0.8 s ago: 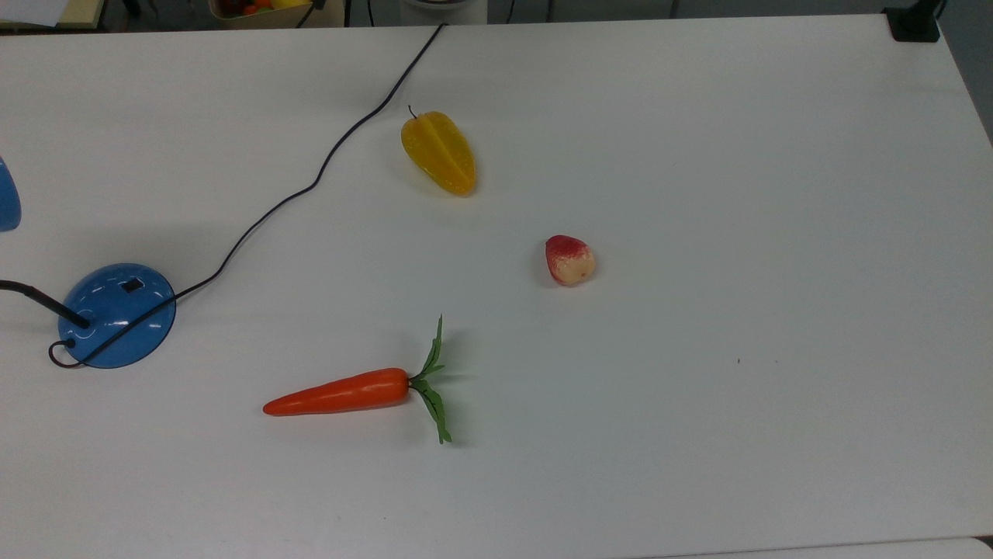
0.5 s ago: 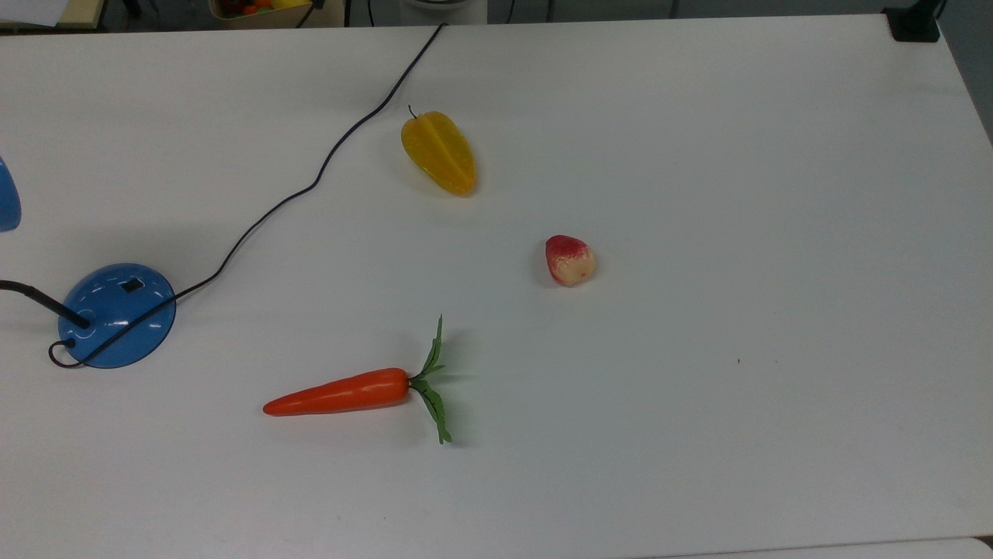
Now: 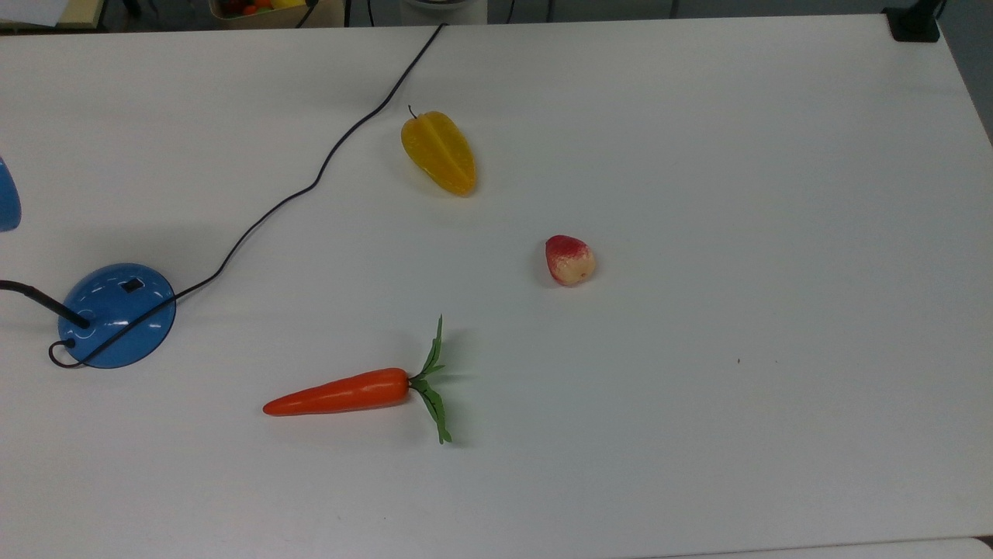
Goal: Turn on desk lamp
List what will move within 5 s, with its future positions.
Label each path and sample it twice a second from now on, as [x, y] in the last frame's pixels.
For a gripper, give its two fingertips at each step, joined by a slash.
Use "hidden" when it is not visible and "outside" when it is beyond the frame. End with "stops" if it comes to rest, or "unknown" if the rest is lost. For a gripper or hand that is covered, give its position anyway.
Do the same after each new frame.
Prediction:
black robot gripper: outside [225, 14]/[293, 12] [218, 23]/[249, 19] [201, 48]/[211, 43] [163, 96]/[173, 92] [124, 155]/[135, 151] [105, 215]/[116, 212] [104, 251]/[115, 248] [112, 275]/[123, 272] [120, 288]/[131, 285] [120, 296]/[131, 293]

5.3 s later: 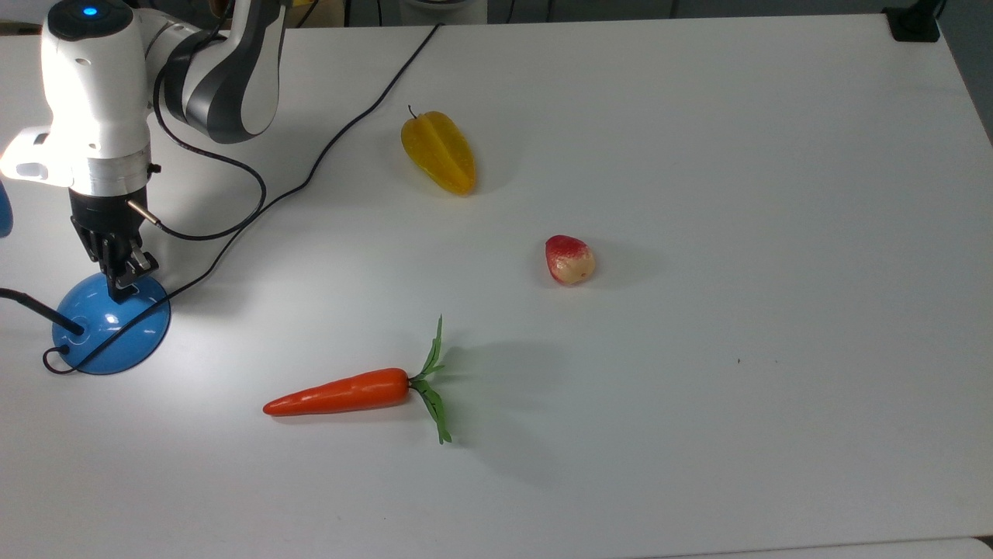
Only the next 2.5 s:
black robot gripper: [116, 301]/[127, 298] [103, 286]/[114, 283] [171, 212]/[181, 207] [241, 119]/[249, 115] [249, 52]/[275, 53] [229, 25]/[298, 27]

